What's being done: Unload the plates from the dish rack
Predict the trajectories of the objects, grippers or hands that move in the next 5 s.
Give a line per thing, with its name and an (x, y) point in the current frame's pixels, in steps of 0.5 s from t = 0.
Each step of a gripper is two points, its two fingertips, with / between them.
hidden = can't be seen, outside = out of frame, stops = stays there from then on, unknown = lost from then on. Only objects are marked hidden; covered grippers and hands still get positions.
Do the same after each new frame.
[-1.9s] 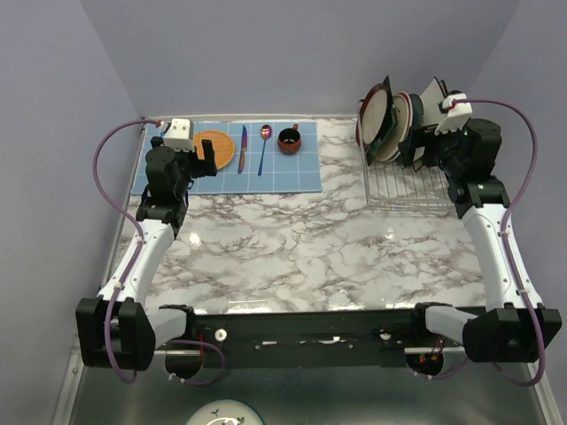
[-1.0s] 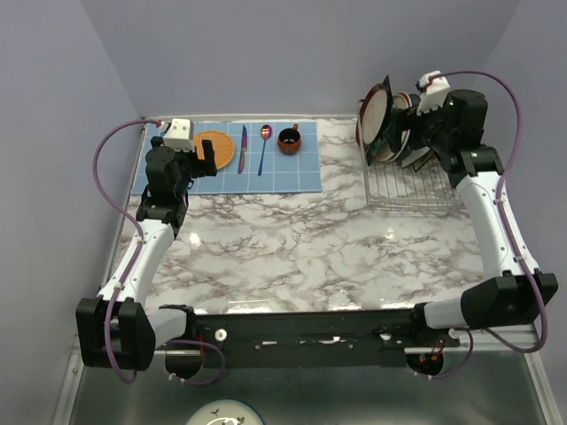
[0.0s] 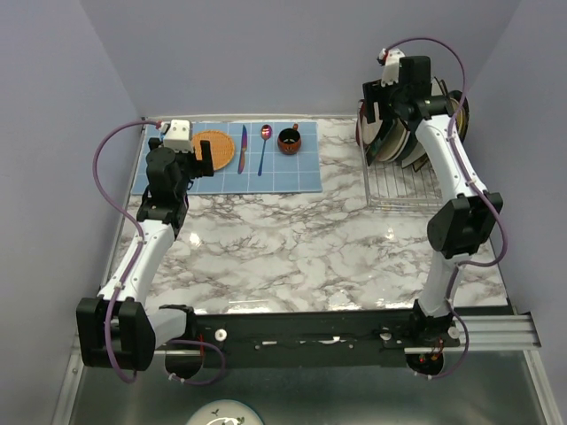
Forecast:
cream plate with dark red rim: (373, 116) (373, 116) (373, 116) (373, 116) (373, 116) (374, 117) (375, 118) (376, 118) (377, 118) (377, 110) (378, 103)
robot's right gripper: (366, 114)/(391, 107) (368, 122)/(393, 116) (371, 121)/(393, 116) (387, 117)/(394, 116) (392, 113)/(392, 113) (389, 113)/(389, 113) (389, 113)/(389, 113) (389, 113)/(389, 113) (390, 110)/(390, 110) (391, 108)/(391, 108) (399, 90)/(399, 90)

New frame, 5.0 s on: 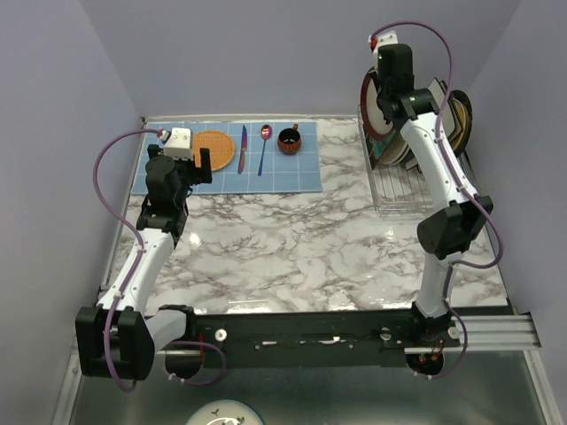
cream plate with dark red rim: (378, 103) (368, 115) (339, 146) (324, 157) (317, 155) (313, 152) (312, 149) (312, 151) stops
robot's left gripper: (172, 155)/(204, 157) (174, 153)/(207, 156) (194, 154)/(223, 159) (231, 146)/(242, 150) (258, 154)/(256, 146) (261, 145)/(262, 147) (264, 156)/(271, 162) (264, 154)/(272, 160) (267, 150)/(272, 156) (267, 146)/(268, 153) (271, 151)/(273, 156)
robot's right gripper: (399, 90)/(399, 90) (389, 101)/(389, 101) (365, 132)/(365, 132) (351, 140)/(351, 140) (343, 135)/(343, 135) (338, 132)/(338, 132) stops

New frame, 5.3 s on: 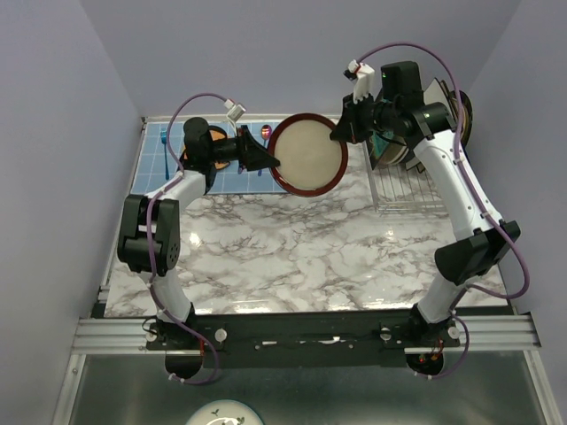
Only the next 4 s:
cream plate with dark red rim: (307, 155) (308, 153) (307, 152) (298, 152) (289, 148) (281, 148) (269, 154) (233, 154) (197, 156)
robot's left gripper: (277, 156)/(279, 160) (281, 156)/(281, 156) (280, 157)/(280, 157) (271, 156)/(271, 156) (258, 145)/(258, 145) (249, 150)/(249, 150) (244, 155)/(244, 155) (214, 161)/(214, 161) (173, 167)/(173, 167)
robot's right gripper: (333, 134)/(333, 134) (333, 132)/(333, 132) (333, 133)/(333, 133) (327, 132)/(328, 131) (315, 121)/(326, 112) (307, 129)/(318, 117) (305, 136)/(317, 122) (331, 121)/(348, 110) (331, 131)/(348, 120)

